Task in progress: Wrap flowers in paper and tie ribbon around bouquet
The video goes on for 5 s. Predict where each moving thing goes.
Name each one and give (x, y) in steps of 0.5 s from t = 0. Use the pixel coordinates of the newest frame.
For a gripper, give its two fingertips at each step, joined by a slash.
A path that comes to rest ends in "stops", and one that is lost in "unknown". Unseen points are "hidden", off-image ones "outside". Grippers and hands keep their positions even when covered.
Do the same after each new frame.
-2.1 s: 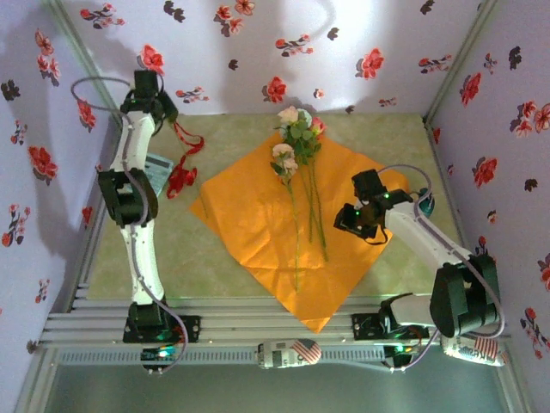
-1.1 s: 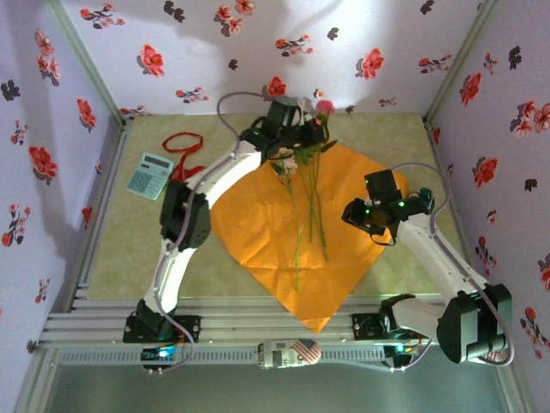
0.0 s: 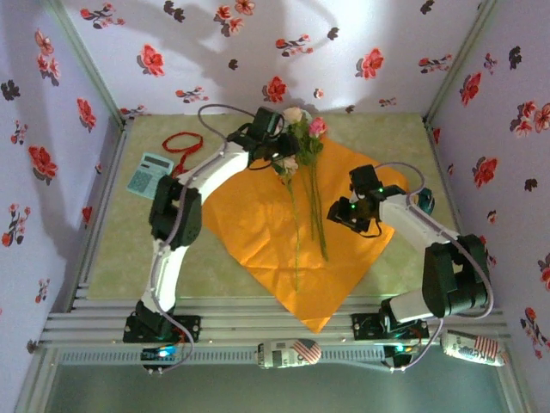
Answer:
orange wrapping paper: (299, 220) (299, 220) (299, 220) (299, 220) (299, 220) (299, 219) (295, 207) (294, 207) (293, 206) (293, 206) (297, 201)
peach flower with stem: (289, 192) (290, 192) (292, 189) (289, 175) (289, 172) (285, 172) (279, 170) stops
robot's left gripper: (287, 151)/(296, 147) (292, 198)/(304, 194) (293, 202)/(295, 201) (286, 172)/(286, 172) (285, 176)/(292, 174) (272, 198)/(278, 196) (253, 192)/(256, 189) (243, 187)/(253, 179) (225, 249)/(237, 236) (238, 251)/(247, 236) (255, 227)/(255, 226)
robot's right gripper: (332, 219)/(343, 225) (323, 221)/(334, 226) (325, 230)/(336, 235) (327, 231)/(338, 236) (325, 230)/(336, 235) (336, 226)/(346, 231) (327, 216)/(336, 222) (322, 213)/(333, 219) (312, 235)/(325, 241) (306, 238)/(318, 243) (307, 235)/(319, 240)

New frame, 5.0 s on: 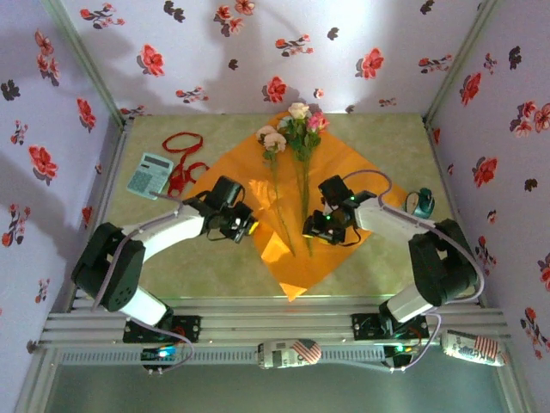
robot's left gripper: (255, 226)/(255, 226) (254, 220)/(255, 220) (253, 220)/(253, 220) (242, 234)/(242, 233) (239, 237)/(239, 237) (237, 235)/(237, 235) (238, 232)/(238, 232) (236, 232)/(236, 231) (238, 241)/(248, 221) (250, 240)/(255, 229) (249, 251)/(254, 229)
robot's right gripper: (307, 234)/(319, 239) (290, 231)/(305, 227) (265, 267)/(280, 247) (266, 243)/(280, 234) (261, 240)/(263, 239) (262, 227)/(274, 224) (249, 265)/(263, 248) (266, 257)/(270, 253) (267, 247)/(267, 247) (274, 253)/(274, 252) (271, 253)/(272, 252)

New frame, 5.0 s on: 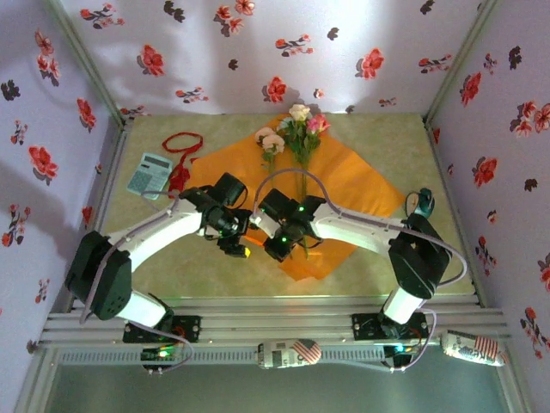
robot's left gripper: (249, 251)/(254, 229) (257, 247)/(258, 241) (260, 248)/(260, 247) (259, 244)/(259, 243) (257, 244)/(257, 243) (256, 255)/(260, 235) (271, 245)/(273, 240) (270, 245)/(270, 245) (267, 243)/(267, 242) (266, 243)/(266, 243) (247, 240)/(254, 218)
robot's right gripper: (271, 253)/(272, 252) (275, 258)/(276, 257) (273, 261)/(286, 248) (278, 284)/(293, 266) (299, 271)/(303, 267) (291, 254)/(291, 253) (290, 252)/(290, 252) (293, 264)/(307, 254) (298, 256)/(315, 249) (298, 255)/(314, 251) (295, 236)/(296, 236)

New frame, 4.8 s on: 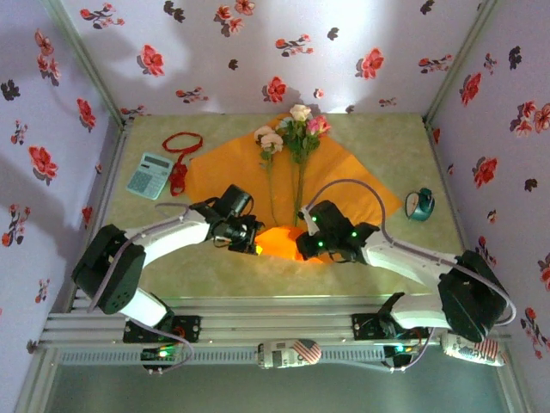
robot's left gripper: (261, 247)/(263, 235) (227, 237)/(237, 224) (226, 246)/(237, 234) (238, 234)/(240, 231) (243, 237)/(243, 236) (252, 235)/(252, 235) (251, 237)/(251, 236) (247, 237)/(247, 237) (242, 235)/(243, 235) stops
robot's right gripper: (299, 244)/(300, 244) (298, 232)/(298, 232) (295, 228)/(296, 228) (297, 225)/(298, 224) (310, 218)/(325, 223) (277, 239)/(286, 255) (264, 236)/(267, 247) (273, 235)/(276, 247) (287, 243)/(289, 250) (296, 242)/(300, 255) (311, 244)/(314, 255)

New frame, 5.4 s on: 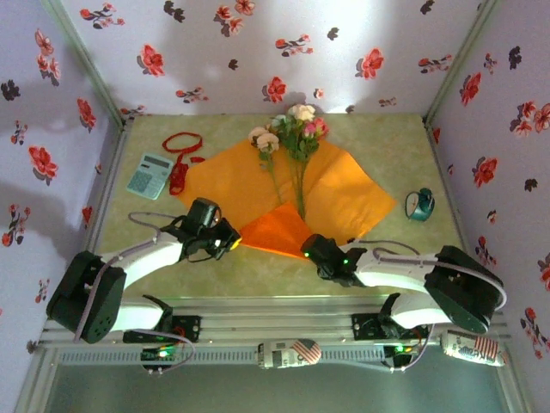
orange wrapping paper: (288, 197) (289, 198) (290, 200) (290, 202) (290, 202) (290, 202) (290, 202) (290, 202) (291, 202) (301, 203) (311, 203)
robot's left gripper: (239, 239)/(239, 239) (236, 243)/(241, 237) (223, 243)/(230, 235) (225, 243)/(225, 243) (227, 249)/(227, 249) (229, 251)/(229, 251) (229, 251)/(229, 251) (229, 251)/(229, 250) (228, 244)/(228, 244) (250, 231)/(250, 231) (266, 225)/(266, 225)
robot's right gripper: (321, 246)/(324, 255) (331, 254)/(331, 254) (341, 254)/(341, 255) (341, 246)/(349, 260) (320, 208)/(335, 218) (296, 205)/(311, 214) (285, 203)/(299, 212) (298, 194)/(308, 199) (266, 249)/(267, 249) stops

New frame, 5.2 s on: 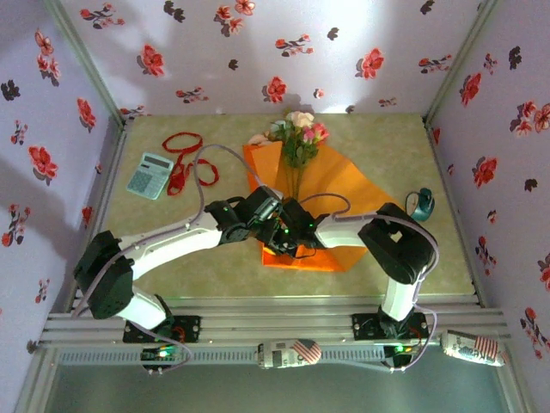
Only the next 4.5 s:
robot's left gripper: (268, 224)/(269, 224) (277, 229)/(277, 229) (293, 234)/(293, 234) (294, 234)/(294, 234) (296, 234)/(296, 234) (272, 216)/(287, 219) (246, 225)/(258, 221) (260, 239)/(270, 236) (264, 248)/(268, 247) (267, 247)/(267, 246)
robot's right gripper: (264, 247)/(265, 248) (286, 239)/(290, 242) (287, 255)/(296, 258) (279, 254)/(290, 258) (277, 249)/(286, 253) (283, 251)/(283, 252) (279, 254)/(279, 255) (279, 256)/(279, 256) (277, 255)/(280, 257) (277, 252)/(283, 266)

